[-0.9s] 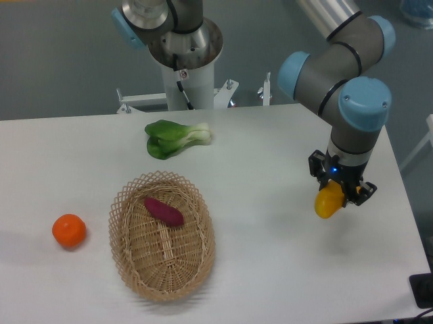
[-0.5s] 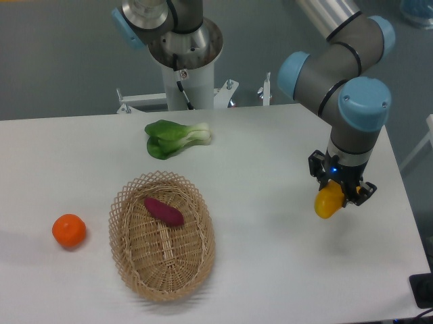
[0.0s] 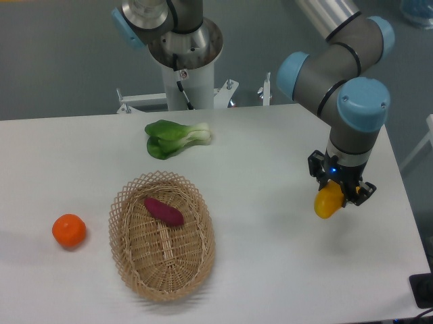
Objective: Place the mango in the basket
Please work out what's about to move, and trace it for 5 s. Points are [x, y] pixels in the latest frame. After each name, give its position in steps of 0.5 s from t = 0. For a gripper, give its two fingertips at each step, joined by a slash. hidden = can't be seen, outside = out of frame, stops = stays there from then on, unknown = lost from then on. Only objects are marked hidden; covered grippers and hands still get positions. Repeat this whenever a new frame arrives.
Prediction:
yellow mango: [336, 196] [324, 200] [275, 215] [222, 226] [181, 232] [168, 239] [163, 246] stops
gripper: [340, 201]/[327, 192] [326, 203]/[314, 195] [283, 220]/[270, 211] [218, 233]/[208, 222] [179, 238]/[169, 226] [168, 248]/[157, 235] [169, 255]/[145, 229] [193, 262]/[165, 237] [249, 256]/[217, 232] [291, 231]/[259, 205] [320, 226]/[288, 200]

